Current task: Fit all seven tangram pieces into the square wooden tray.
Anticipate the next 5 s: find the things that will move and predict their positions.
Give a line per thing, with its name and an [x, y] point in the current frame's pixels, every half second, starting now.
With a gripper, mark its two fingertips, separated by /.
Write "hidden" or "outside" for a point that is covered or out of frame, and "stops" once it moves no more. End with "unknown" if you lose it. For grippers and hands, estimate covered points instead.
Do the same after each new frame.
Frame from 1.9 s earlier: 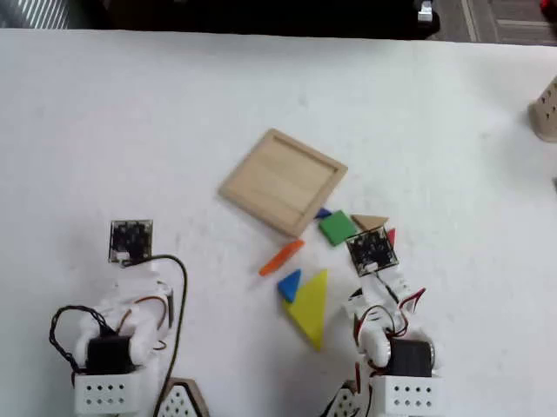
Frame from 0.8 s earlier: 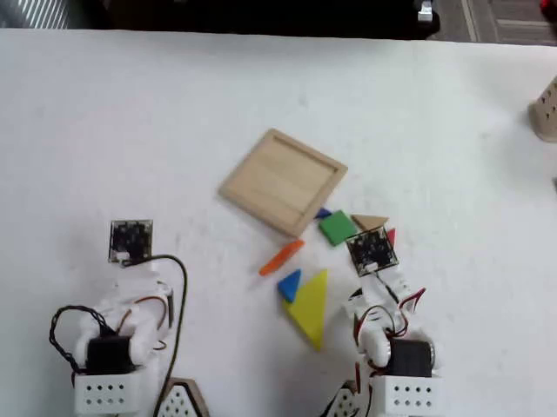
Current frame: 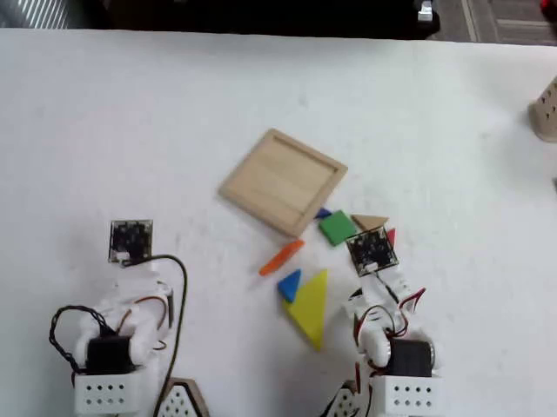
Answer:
square wooden tray: [283, 182] [283, 182] [283, 182] [283, 182] [283, 182] [283, 182] [286, 183] [289, 184] [291, 185] [291, 185] [271, 179]
left gripper: [137, 248]/[144, 248] [135, 239]/[143, 238] [134, 229]/[142, 228] [132, 209]/[139, 208] [156, 193]/[163, 191] [175, 141]/[184, 142] [199, 153]/[207, 155] [222, 165]/[230, 168] [235, 176]/[242, 180] [241, 176]/[249, 180] [222, 168]/[230, 171]
right gripper: [362, 256]/[369, 254] [360, 250]/[367, 248] [358, 244]/[365, 242] [349, 234]/[356, 231] stops

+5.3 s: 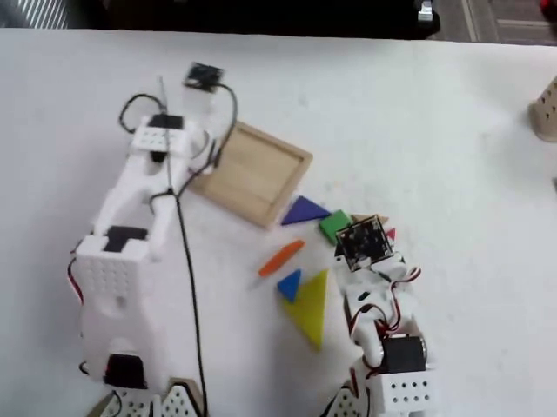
square wooden tray: [251, 173] [206, 162] [208, 166] [210, 199] [209, 214] [206, 216] [203, 218] [215, 222] [234, 227] stops
orange parallelogram: [282, 258] [282, 258] [282, 258] [282, 258] [282, 258] [282, 258] [282, 258] [286, 260] [293, 262] stops
left gripper: [200, 162]/[208, 165] [155, 159]/[164, 159] [161, 177]/[169, 176] [167, 215]/[175, 214] [164, 225]/[172, 224] [154, 217]/[162, 215] [145, 208]/[152, 206] [160, 195]/[168, 193] [179, 193]/[186, 193] [158, 191]/[166, 190] [144, 186]/[152, 185]

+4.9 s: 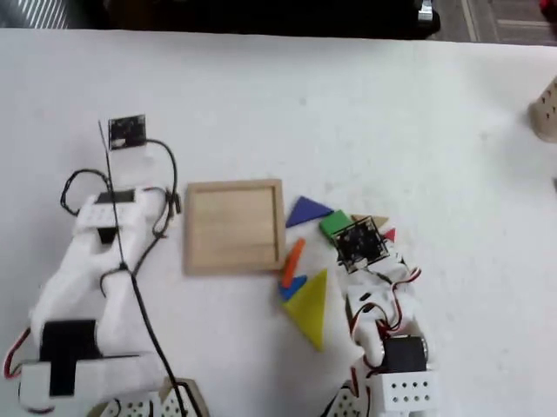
purple triangle: [307, 211] [307, 211] [307, 211] [307, 211] [307, 211] [307, 210] [306, 207] [305, 209] [305, 219] [305, 228] [305, 227]
right gripper: [350, 231]/[358, 228] [352, 223]/[381, 216] [323, 202]/[358, 188] [315, 202]/[349, 179] [299, 222]/[324, 183] [301, 226]/[318, 191] [306, 218]/[329, 186] [304, 223]/[321, 186] [303, 240]/[311, 199] [302, 248]/[310, 211] [302, 244]/[309, 211]

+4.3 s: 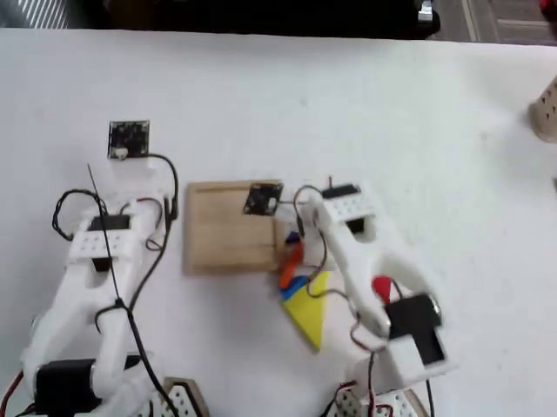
purple triangle: [305, 228] [305, 227] [305, 226] [305, 224] [305, 219] hidden hidden [334, 190] stops
right gripper: [302, 249]/[311, 210] [302, 245]/[310, 211] [301, 241]/[309, 212] [301, 236]/[310, 210] [300, 231]/[311, 206] [300, 228]/[313, 204] [309, 217]/[325, 195] [322, 199]/[342, 178] [323, 195]/[343, 174] stops

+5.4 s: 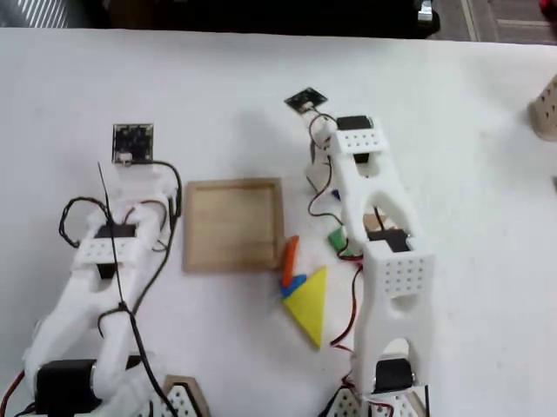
purple triangle: [343, 187] [343, 187] [343, 187] [343, 188] [342, 188] [320, 197] [286, 212] [251, 228] [234, 236] [229, 239] [229, 239]
right gripper: [332, 193]/[352, 177] [332, 194]/[351, 176] [332, 193]/[351, 176] [332, 193]/[352, 176] [331, 192]/[351, 176] [311, 201]/[330, 185] [279, 218]/[295, 200] [246, 235]/[260, 215] [242, 245]/[257, 221] [264, 256]/[283, 225] [347, 279]/[377, 259]

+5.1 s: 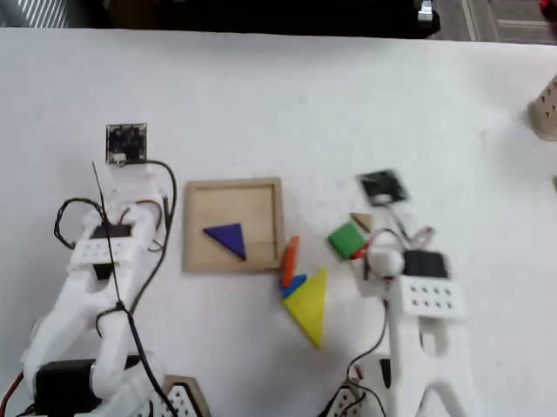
purple triangle: [229, 239] [229, 239] [229, 239] [234, 232] [243, 221] [250, 218] [257, 216] hidden hidden hidden [261, 193]
left gripper: [140, 180]/[148, 180] [198, 227]/[205, 229] [210, 232]/[218, 234] [221, 228]/[229, 230] [229, 218]/[237, 220] [238, 219]/[245, 221] [246, 220]/[253, 222] [258, 214]/[265, 217] [259, 197]/[266, 200] [256, 194]/[264, 196] [198, 169]/[206, 169]
right gripper: [366, 283]/[397, 267] [382, 297]/[416, 286] stops

